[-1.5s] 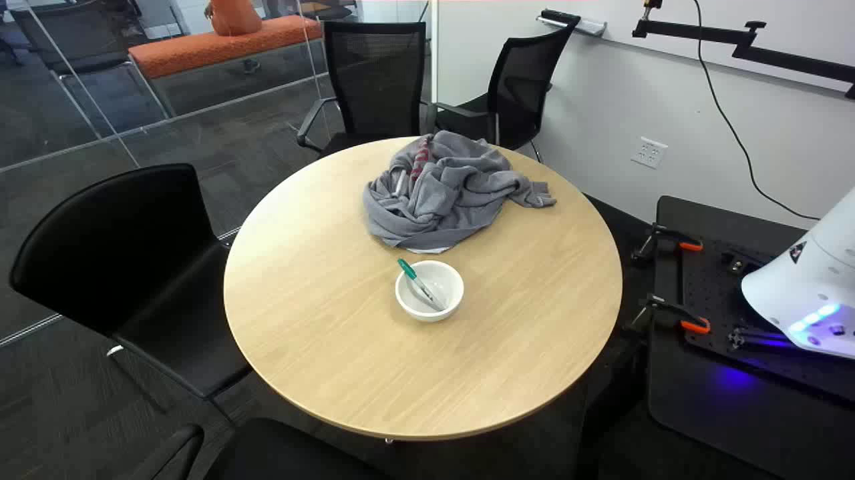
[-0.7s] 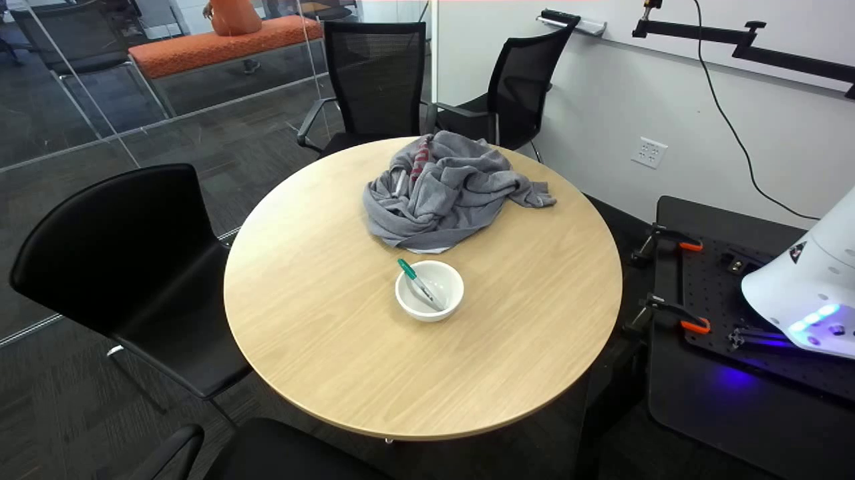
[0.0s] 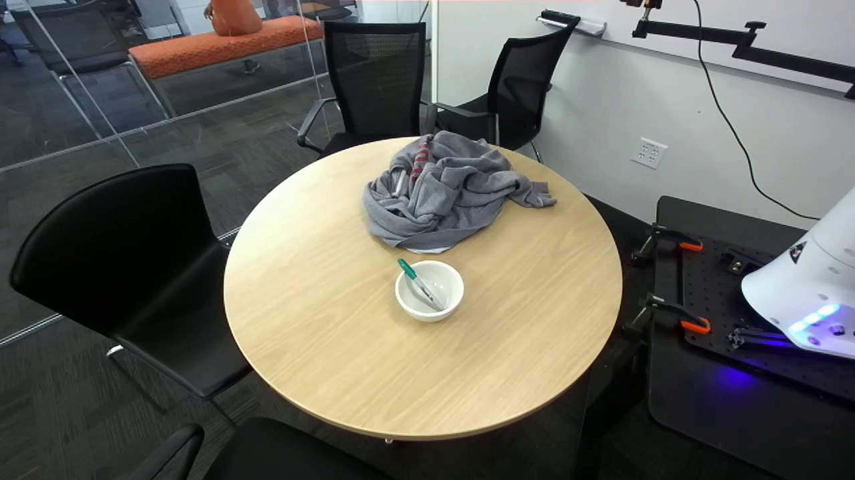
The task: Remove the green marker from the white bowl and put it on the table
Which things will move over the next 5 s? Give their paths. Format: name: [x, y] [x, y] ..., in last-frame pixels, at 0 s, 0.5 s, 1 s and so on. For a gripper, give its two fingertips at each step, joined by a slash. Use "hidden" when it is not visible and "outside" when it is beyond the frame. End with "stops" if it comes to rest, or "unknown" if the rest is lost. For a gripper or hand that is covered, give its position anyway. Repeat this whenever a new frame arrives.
gripper: [630, 5]/[626, 2] [597, 50]/[587, 58] [552, 89]/[534, 102] [515, 128]/[495, 146] [491, 154]/[469, 178] [471, 184]/[448, 211] [464, 215]/[442, 244] [464, 234]/[444, 265] [464, 233]/[443, 264] [463, 237]/[440, 268] [465, 256]/[442, 288]

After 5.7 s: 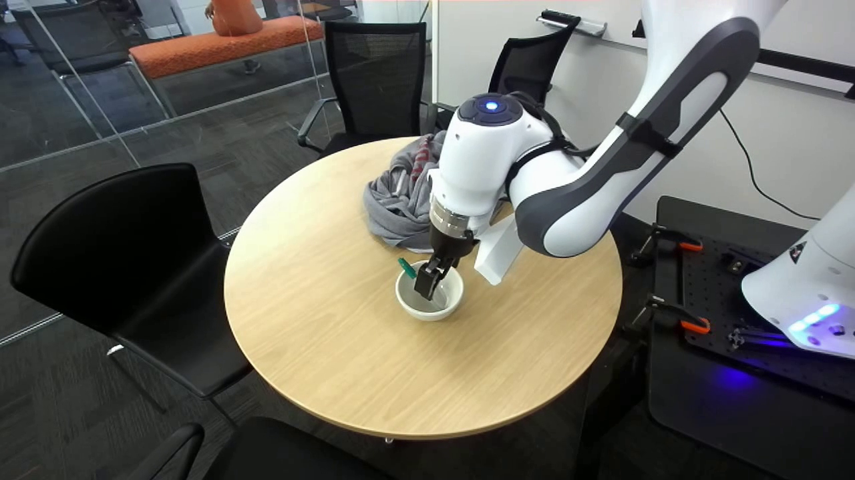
green marker: [419, 284] [419, 284] [419, 284] [419, 284] [418, 285] [417, 283] [425, 258] [443, 231] [487, 217] [526, 237] [531, 255]
gripper: [450, 265]/[427, 295] [440, 275]/[425, 295] [432, 274]/[416, 293] [422, 277]/[410, 290] [416, 282]/[411, 286] [414, 280]/[410, 285] [417, 258]/[412, 263] [441, 220]/[437, 225] [486, 207]/[481, 212] [524, 235]/[520, 240] [533, 247]/[530, 252]

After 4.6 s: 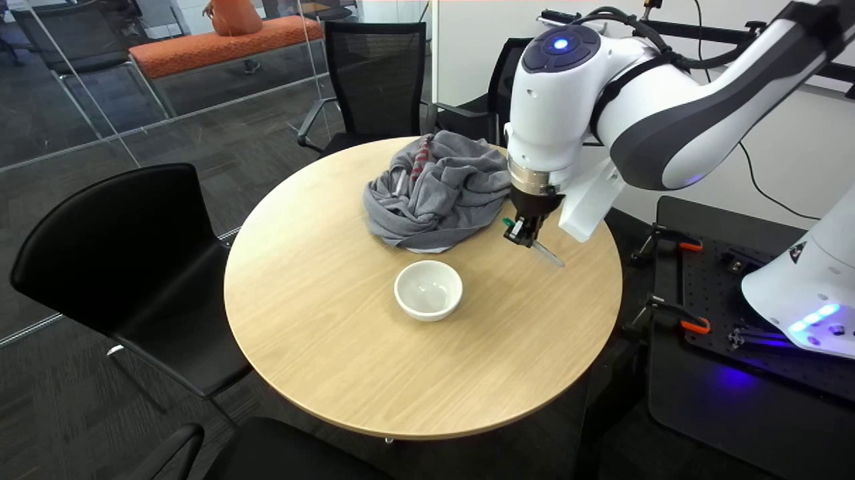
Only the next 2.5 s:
green marker: [533, 243] [531, 258] [529, 273] [522, 287] stops
gripper: [529, 238]/[525, 243] [531, 250]/[528, 254] [527, 269]/[524, 273] [521, 278]/[517, 283] [524, 269]/[507, 288] [530, 250]/[506, 276]

